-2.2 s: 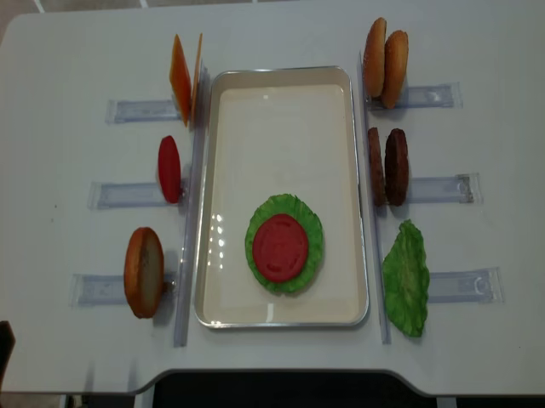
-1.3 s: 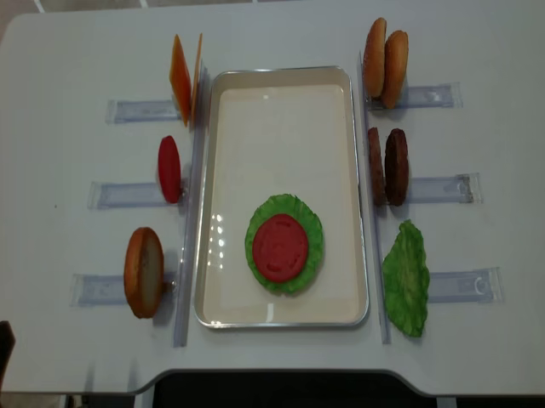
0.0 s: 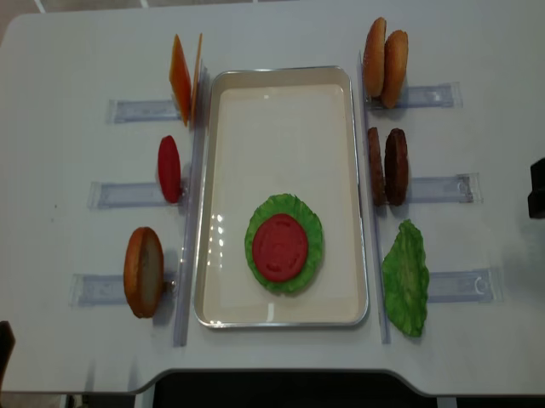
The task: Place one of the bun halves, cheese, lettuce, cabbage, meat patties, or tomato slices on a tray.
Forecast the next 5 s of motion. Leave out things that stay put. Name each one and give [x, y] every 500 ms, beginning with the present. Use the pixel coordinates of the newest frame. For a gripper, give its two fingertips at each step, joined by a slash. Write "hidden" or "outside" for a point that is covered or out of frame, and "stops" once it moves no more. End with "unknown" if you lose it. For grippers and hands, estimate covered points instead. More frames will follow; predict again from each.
right gripper: [531, 216]/[543, 216] [511, 158]/[543, 155] [449, 151]/[490, 152] [387, 144]/[438, 149] [354, 147]/[406, 152] [349, 153]/[398, 155] [350, 156]/[397, 155] [345, 156]/[393, 154] [340, 157]/[389, 154] [343, 157]/[392, 153] [346, 156]/[393, 152]

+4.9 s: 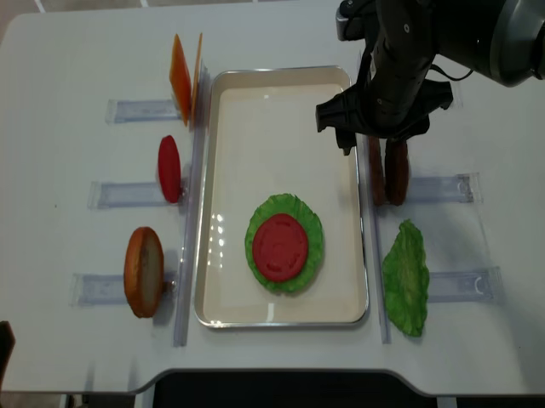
right gripper: [347, 155]/[393, 151] [343, 159]/[391, 154] [340, 170]/[387, 164] [346, 172]/[386, 167] [356, 169]/[384, 165] [362, 169]/[380, 165] [366, 166]/[382, 162] [368, 153]/[380, 150] [367, 147]/[373, 145] [365, 150]/[372, 149] [365, 152]/[372, 150]

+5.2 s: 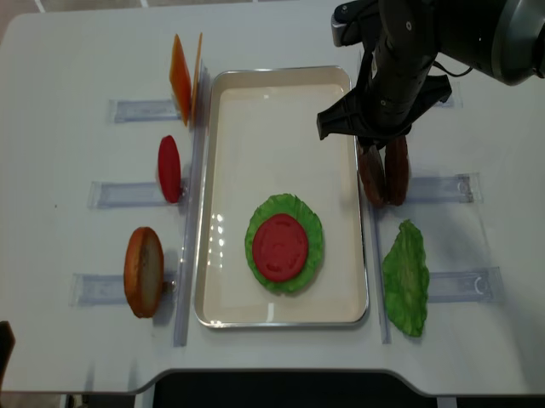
right gripper: [364, 153]/[372, 150] [352, 156]/[377, 150] [340, 159]/[381, 149] [338, 178]/[382, 167] [346, 176]/[382, 168] [360, 171]/[380, 166] [369, 167]/[384, 162] stops

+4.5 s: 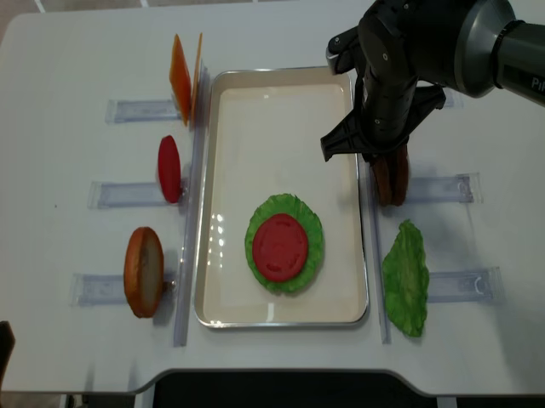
brown meat patty: [381, 167] [381, 167] [381, 167] [378, 152] [363, 148] [318, 182] [272, 223] [254, 240] [257, 240] [264, 237] [269, 231]
right gripper: [370, 166]/[385, 161] [370, 166]/[385, 162] [370, 166]/[385, 162] [369, 148]/[383, 144] [356, 137]/[364, 138] [311, 165]/[318, 169] [266, 206]/[272, 211] [248, 225]/[254, 229] [250, 225]/[256, 229] [257, 223]/[263, 228] [262, 217]/[268, 222]

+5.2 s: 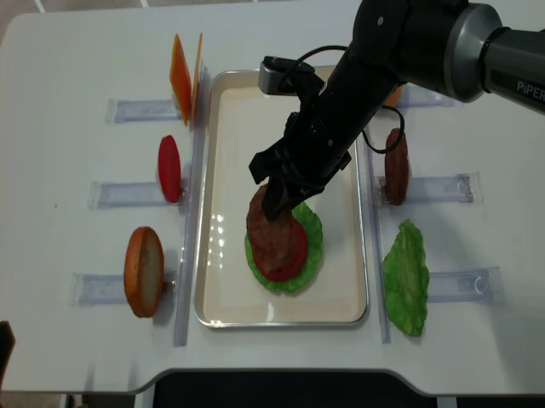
brown meat patty: [270, 228] [263, 233] [259, 223] [264, 225] [269, 228] [272, 231] [273, 232] [273, 236] [276, 239] [279, 240] [281, 241]
right gripper: [264, 213]/[270, 219] [258, 217]/[263, 223] [256, 207]/[261, 212] [261, 209]/[266, 215] [266, 212]/[271, 218] [268, 215]/[274, 221] [268, 216]/[274, 222] [268, 220]/[274, 226] [269, 217]/[275, 224] [269, 209]/[275, 219] [273, 190]/[279, 203]

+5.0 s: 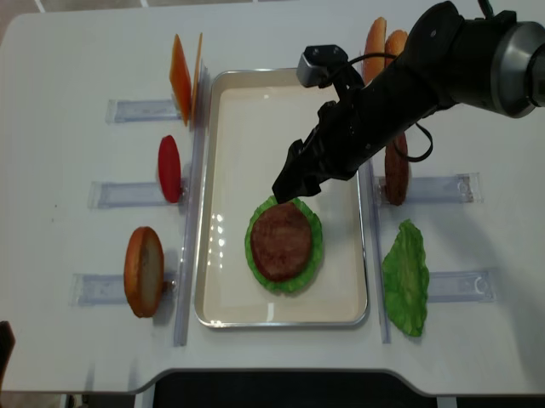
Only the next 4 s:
right gripper: [273, 190]/[279, 203] [314, 118]/[320, 133] [429, 105]/[478, 96] [490, 125]/[524, 118] outside outside outside outside outside

